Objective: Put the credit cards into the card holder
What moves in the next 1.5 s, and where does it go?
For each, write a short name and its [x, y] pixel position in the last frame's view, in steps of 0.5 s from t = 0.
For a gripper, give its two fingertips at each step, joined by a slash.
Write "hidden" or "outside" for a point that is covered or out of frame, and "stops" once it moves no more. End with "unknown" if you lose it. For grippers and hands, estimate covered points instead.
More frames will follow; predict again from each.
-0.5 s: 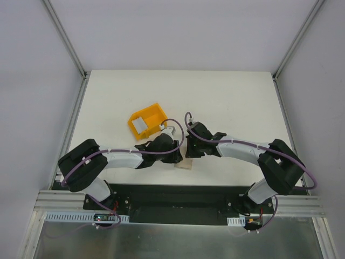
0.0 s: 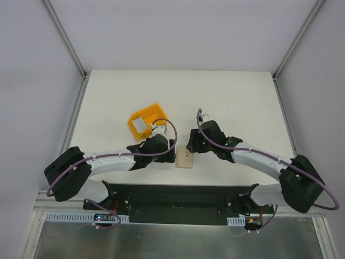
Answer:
robot's left gripper: [161, 154]/[175, 156] [141, 149]/[158, 147] [126, 147]/[142, 141] unknown
robot's right gripper: [188, 147]/[194, 146] [211, 141]/[227, 144] [249, 138]/[265, 148] unknown

